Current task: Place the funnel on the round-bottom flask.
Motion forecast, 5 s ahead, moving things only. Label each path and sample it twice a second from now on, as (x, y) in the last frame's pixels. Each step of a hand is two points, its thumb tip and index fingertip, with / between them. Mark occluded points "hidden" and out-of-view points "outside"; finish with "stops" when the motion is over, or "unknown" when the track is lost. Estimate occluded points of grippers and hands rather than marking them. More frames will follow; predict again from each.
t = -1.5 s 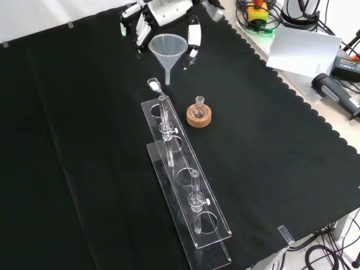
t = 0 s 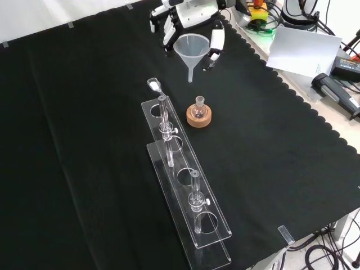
translucent plastic funnel: (191, 52) (192, 53) (193, 54) (198, 59) (206, 64) (209, 64) (205, 67) (205, 71) (206, 74) (207, 73) (207, 70)
white five-fingered robot hand: (205, 69)/(168, 53) (204, 71)/(169, 53) (203, 73)/(170, 53) (208, 78)/(175, 58) (217, 82)/(186, 65) (220, 80)/(189, 65) (217, 81)/(185, 71) (218, 85)/(186, 76) (221, 88)/(188, 80) (221, 88)/(188, 80) (219, 85)/(188, 76)

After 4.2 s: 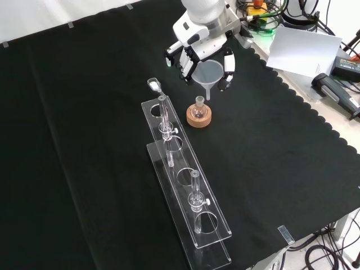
translucent plastic funnel: (207, 75) (208, 72) (206, 69) (204, 68) (202, 70) (203, 74) (203, 75) (203, 76) stops
white five-fingered robot hand: (222, 89)/(188, 82) (221, 87)/(188, 79) (218, 84)/(187, 74) (215, 84)/(185, 72) (214, 86)/(183, 74) (213, 90)/(183, 78) (214, 90)/(183, 79) (214, 92)/(183, 81) (215, 92)/(184, 81) (214, 92)/(182, 80) (212, 93)/(181, 80)

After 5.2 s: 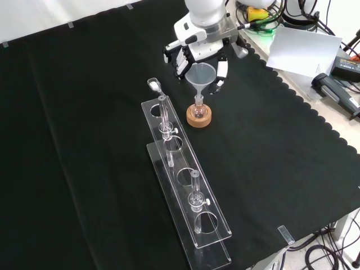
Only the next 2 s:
translucent plastic funnel: (200, 78) (199, 82) (199, 86) stops
white five-fingered robot hand: (211, 93)/(180, 80) (212, 95)/(175, 81) (213, 98)/(170, 83) (214, 94)/(165, 78) (216, 83)/(162, 65)

